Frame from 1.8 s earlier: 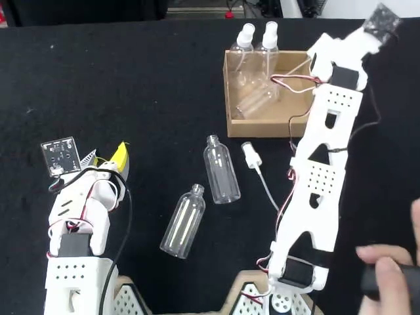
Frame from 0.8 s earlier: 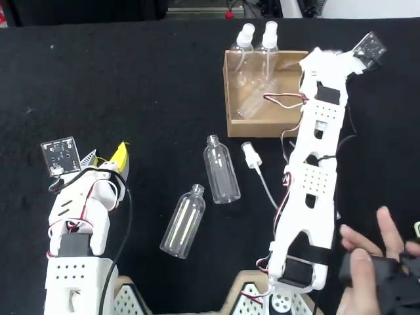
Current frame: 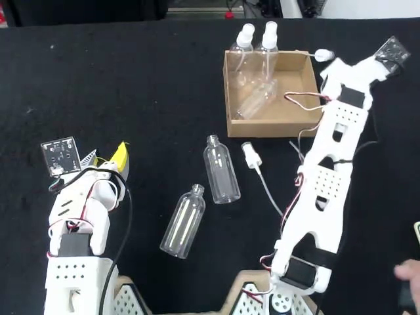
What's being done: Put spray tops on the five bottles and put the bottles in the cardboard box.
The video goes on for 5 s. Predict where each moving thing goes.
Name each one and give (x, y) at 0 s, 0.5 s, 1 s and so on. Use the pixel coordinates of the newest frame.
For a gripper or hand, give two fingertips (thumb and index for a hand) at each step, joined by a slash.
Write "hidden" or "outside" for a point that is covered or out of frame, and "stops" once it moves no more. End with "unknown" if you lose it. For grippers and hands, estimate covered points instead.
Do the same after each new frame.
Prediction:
white spray top with tube: (304, 54) hidden hidden hidden (316, 60) (318, 63) stops
right gripper: (330, 68)/(341, 81) (299, 62)/(318, 62) (302, 64)/(322, 60) (304, 65)/(324, 61) (305, 67)/(325, 62) (306, 67)/(325, 61) (305, 65)/(324, 60) (303, 68)/(322, 62) (300, 71)/(318, 64) stops
human hand: (395, 270)/(411, 262) (358, 264)/(339, 237) (399, 255)/(377, 230) (386, 250)/(365, 228) (373, 245)/(353, 226) (366, 239)/(346, 221) (348, 237)/(331, 220) (341, 239)/(324, 222) (337, 242)/(320, 223) (346, 246)/(325, 228) (351, 245)/(329, 228)

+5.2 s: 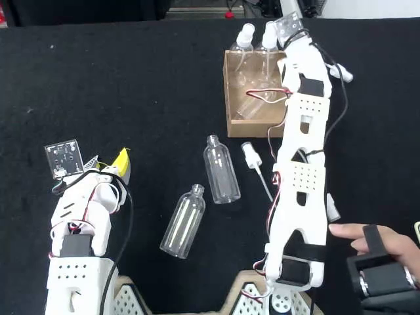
white spray top with tube: (321, 64) (321, 64) (321, 64) (325, 67) (333, 74) hidden (326, 91) (318, 87) (318, 87) (318, 87) hidden
right gripper: (300, 70)/(318, 64) (300, 70)/(318, 64) (300, 70)/(318, 63) (304, 69)/(323, 64) (315, 73)/(334, 71) (327, 72)/(347, 74) (348, 65)/(371, 70) (371, 63)/(397, 71) (352, 95)/(376, 105) (331, 104)/(355, 116) (322, 107)/(345, 119)
human hand: (352, 244)/(329, 227) (352, 252)/(327, 234) (357, 258)/(333, 235) (375, 276)/(354, 239) (401, 297)/(387, 262) (419, 308)/(411, 284) outside outside outside (416, 314)/(404, 294) (401, 314)/(381, 289)

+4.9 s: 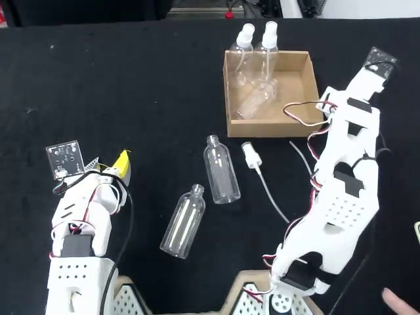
white spray top with tube: hidden (316, 91) (316, 92) (316, 95) (317, 95) (316, 95) (323, 97) (331, 107) (334, 117) (228, 161) (151, 184)
clear plastic bottle: (257, 100) (253, 98) (248, 96) (244, 95) (243, 94) stops
cardboard box: (273, 94) (270, 93) (264, 91) (260, 90) (258, 90) stops
clear bottle with spray top: (242, 57) (239, 56) (234, 53) (230, 51) stops
clear bottle with spray top: (267, 56) (264, 55) (258, 53) stops
left gripper: (99, 157)/(125, 150) (99, 157)/(125, 150) (99, 157)/(125, 150) (99, 157)/(125, 150) (99, 157)/(125, 150) (99, 157)/(125, 150) (99, 157)/(125, 150) (99, 160)/(126, 153) (99, 164)/(127, 158) (58, 168)/(85, 158) (27, 182)/(53, 170)
right gripper: (323, 107)/(346, 119) (318, 106)/(341, 119) (312, 105)/(335, 117) (308, 106)/(331, 116) (303, 109)/(327, 117) (306, 112)/(325, 117) (315, 115)/(329, 119) (322, 128)/(336, 132) (326, 143)/(342, 145) (242, 185)/(254, 174) (180, 196)/(184, 180)
human hand: (404, 314)/(384, 290) (392, 314)/(371, 285) (387, 313)/(367, 278) (383, 314)/(364, 280) (381, 314)/(361, 287) outside outside outside outside outside outside

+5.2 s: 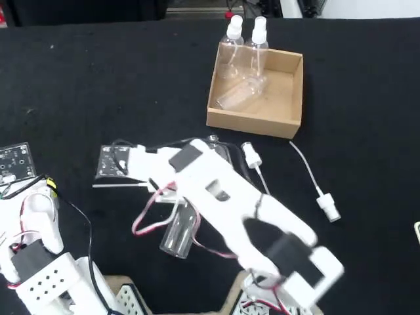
clear plastic bottle: (184, 223) (183, 223) (183, 223) (193, 225) (211, 228) (221, 226) (222, 221) (224, 220) (224, 210) (247, 187) (287, 183)
white spray top with tube: (263, 180) (263, 180) (263, 180) (263, 180) (263, 180) (271, 177) (277, 173) (276, 174) (276, 174) hidden (276, 174)
left gripper: (24, 190)/(51, 179) (34, 193)/(61, 183) (44, 195)/(71, 188) (48, 196)/(75, 190) (48, 196)/(75, 190) (48, 196)/(75, 189) (49, 197)/(76, 190) (49, 198)/(77, 191) (58, 191)/(87, 187) (93, 173)/(119, 187) (139, 170)/(150, 201)
right gripper: (171, 193)/(173, 177) (172, 192)/(175, 175) (172, 191)/(178, 172) (177, 193)/(187, 173) (184, 197)/(202, 177) (190, 201)/(213, 180) (204, 221)/(223, 194) (214, 231)/(229, 206) (215, 218)/(232, 199) (235, 195)/(259, 179) (272, 188)/(301, 176)

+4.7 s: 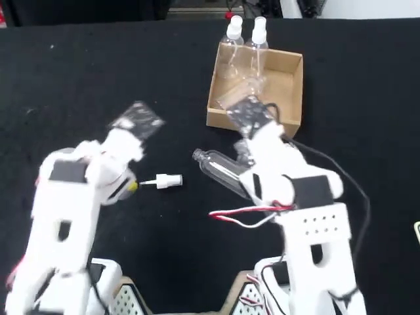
white spray top with tube: (139, 184) (139, 184) (139, 184) hidden hidden hidden (156, 66) (163, 67) (174, 68) (185, 69) (193, 88)
clear plastic bottle: (262, 177) (304, 187) (311, 203) (289, 186) (268, 169) (242, 160) (216, 151) (206, 147) stops
left gripper: (112, 164)/(135, 188) (157, 173)/(159, 211) (162, 176)/(165, 211) (146, 153)/(152, 173) (129, 130)/(140, 136) (130, 97)/(149, 99) (131, 63)/(158, 63) (140, 50)/(170, 50) (153, 49)/(183, 52) (166, 49)/(197, 53) (167, 63)/(200, 69)
right gripper: (249, 184)/(276, 169) (288, 191)/(318, 180) (296, 207)/(325, 195) (274, 188)/(303, 177) (253, 169)/(281, 158) (223, 156)/(253, 145) (193, 144)/(226, 132) (181, 139)/(214, 128) stops

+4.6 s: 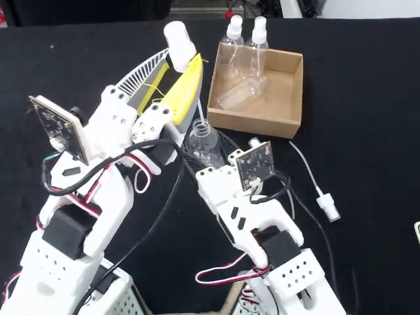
white spray top with tube: (188, 70) (195, 93) (202, 116) (195, 129) (166, 128) (137, 126) (134, 131) (137, 137) stops
clear plastic bottle: (205, 149) (206, 149) (206, 150) (196, 149) (168, 147) (141, 144) (137, 145) (140, 146) stops
left gripper: (169, 49)/(199, 54) (166, 67)/(200, 73) (164, 85)/(200, 92) (142, 106)/(178, 109) (91, 130)/(124, 124) (40, 155)/(69, 138) (30, 159)/(58, 141) stops
right gripper: (181, 141)/(214, 129) (181, 142)/(214, 129) (182, 142)/(214, 129) (172, 141)/(204, 128) (147, 139)/(176, 125) (122, 136)/(149, 121) (119, 138)/(145, 122) (121, 141)/(149, 121) (122, 141)/(155, 119) (120, 143)/(151, 121) (120, 140)/(148, 119)

